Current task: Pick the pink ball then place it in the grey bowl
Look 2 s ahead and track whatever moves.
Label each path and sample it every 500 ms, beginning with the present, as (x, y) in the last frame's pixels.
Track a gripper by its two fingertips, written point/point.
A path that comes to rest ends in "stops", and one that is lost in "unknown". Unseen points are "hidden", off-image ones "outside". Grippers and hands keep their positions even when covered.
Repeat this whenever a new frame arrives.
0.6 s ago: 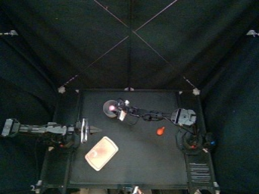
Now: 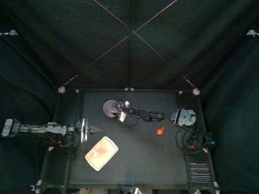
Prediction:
right gripper: (110, 113)/(115, 104) (113, 115)/(117, 105) (136, 127)/(136, 118) (145, 133)/(145, 124) (153, 137)/(152, 128)

